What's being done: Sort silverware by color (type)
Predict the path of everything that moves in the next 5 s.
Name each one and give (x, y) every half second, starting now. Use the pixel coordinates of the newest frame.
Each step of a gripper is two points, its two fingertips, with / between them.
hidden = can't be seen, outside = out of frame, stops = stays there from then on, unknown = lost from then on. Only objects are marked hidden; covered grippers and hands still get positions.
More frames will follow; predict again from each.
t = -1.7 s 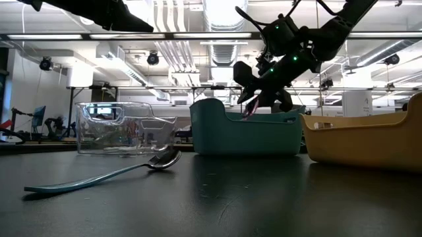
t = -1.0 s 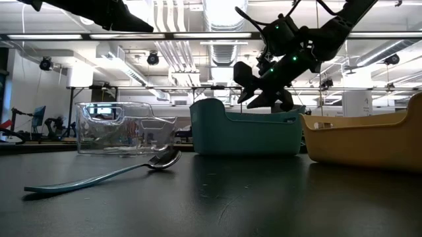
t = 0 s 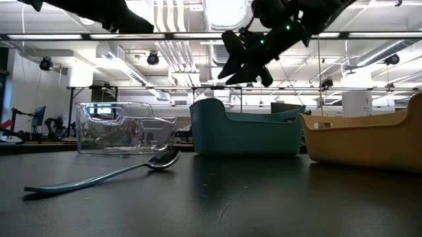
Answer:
spoon with teal handle: (105, 175) (105, 175) (105, 175) (105, 175) (105, 175) (105, 175) (105, 175) (105, 169) (102, 136) (111, 97) (136, 47)
left gripper: (153, 28)/(151, 32) (149, 39)/(148, 50) (145, 49)/(146, 68) (137, 57)/(135, 81) (151, 79)/(142, 96) (151, 117)/(137, 125) (153, 149)/(140, 149) (154, 171)/(142, 166) (148, 158)/(142, 155) (151, 122)/(147, 121) (164, 54)/(160, 54)
right gripper: (218, 78)/(226, 84) (216, 69)/(223, 75) (213, 61)/(220, 67) (219, 54)/(224, 63) (238, 42)/(241, 53) (246, 38)/(250, 51) (255, 26)/(257, 40) (263, 18)/(263, 33) (268, 26)/(267, 41) (264, 26)/(264, 37) (247, 11)/(249, 17)

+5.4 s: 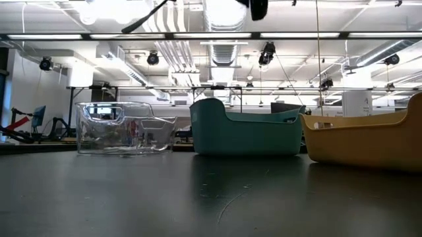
spoon with teal handle: (157, 8) (161, 9) (169, 10) (177, 10) (177, 11) (186, 19) (226, 41) (249, 51) (266, 47) (283, 53) (273, 59)
left gripper: (175, 0)/(171, 0) (177, 2)/(173, 0) (184, 4)/(179, 1) (190, 6)/(185, 3) (190, 6)/(187, 3) (193, 9)/(197, 4) outside outside outside (214, 0)/(211, 0) (236, 18)/(231, 8)
right gripper: (233, 0)/(237, 0) (221, 0)/(226, 0) (209, 0)/(215, 0) (201, 0)/(207, 0) (196, 0)/(200, 0) (204, 2)/(208, 3) (230, 13)/(233, 19) (245, 18)/(249, 24) (258, 9)/(264, 13) (269, 11)/(276, 14) (259, 11)/(265, 14)

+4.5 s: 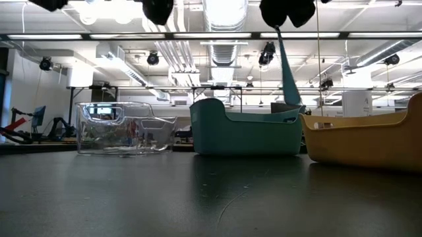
spoon with teal handle: (283, 53) (273, 59) (262, 53) (257, 55) (253, 53) (248, 46) (249, 34) (249, 30) (250, 31) (255, 35) (296, 71)
left gripper: (214, 0)/(211, 0) (236, 18)/(231, 8) (251, 25)/(245, 11) (253, 19)/(248, 12) (252, 14)/(248, 11) (244, 12)/(241, 10) (240, 3)/(237, 2) (238, 0)/(234, 0) (232, 0)/(229, 0) (221, 0)/(218, 0) outside
right gripper: (269, 11)/(276, 14) (259, 11)/(265, 14) (251, 4)/(256, 8) (251, 3)/(256, 7) (255, 1)/(260, 4) (264, 5)/(269, 7) (252, 16)/(256, 26) (238, 15)/(244, 23) (237, 15)/(242, 21) (244, 23)/(248, 28) (283, 68)/(287, 71)

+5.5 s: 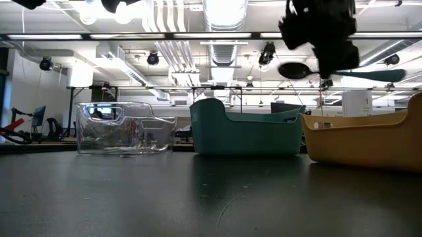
spoon with teal handle: (341, 73) (373, 93) (370, 108) (368, 117) (366, 120) (365, 124) (366, 120) (372, 119) (373, 121) (363, 108) (351, 90)
right gripper: (322, 75)/(326, 78) (359, 97)/(363, 99) (357, 111)/(361, 113) (355, 121)/(359, 123) (352, 125)/(357, 127) (350, 128)/(355, 130) (352, 124)/(356, 126) (359, 123)/(364, 125) (360, 126)/(365, 128) (349, 112)/(353, 114) (334, 93)/(339, 95)

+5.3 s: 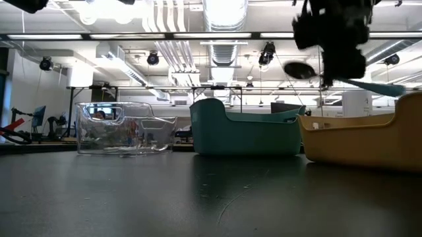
spoon with teal handle: (344, 80) (277, 40) (255, 32) (254, 31) (248, 32) (243, 33) (238, 36) (236, 36) (239, 35) (267, 39) (311, 63)
left gripper: outside (190, 0)/(187, 0) (218, 0)/(215, 0) (232, 0)/(229, 0) (234, 0)/(231, 0) (233, 2)/(230, 0) (228, 4)/(225, 1) (226, 3)/(223, 1) (224, 3)/(222, 0) outside outside
right gripper: (326, 82)/(330, 84) (266, 34)/(270, 37) (243, 16)/(247, 20) (243, 14)/(247, 20) (243, 17)/(245, 24) (240, 20)/(243, 30) (233, 21)/(237, 32) (226, 23)/(229, 31) (225, 26)/(228, 32) (250, 38)/(253, 41) (295, 68)/(299, 71)

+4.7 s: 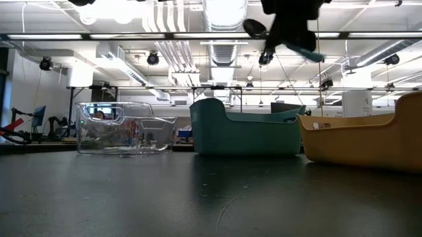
spoon with teal handle: (284, 41) (330, 77) (366, 108) (366, 121) hidden hidden hidden hidden hidden hidden hidden
left gripper: outside outside (144, 0)/(141, 0) (142, 0)/(138, 0) (142, 0)/(138, 0) (142, 0)/(138, 0) (142, 0)/(138, 0) (144, 0)/(141, 0) (155, 5)/(147, 12) (165, 0)/(160, 1) outside
right gripper: (266, 44)/(270, 47) (315, 85)/(319, 87) (353, 119)/(358, 121) (353, 130)/(358, 132) (348, 135)/(355, 139) (335, 123)/(343, 127) (319, 102)/(326, 107) (279, 77)/(283, 82) (239, 53)/(241, 59) (231, 17)/(233, 22) (228, 4)/(229, 8)

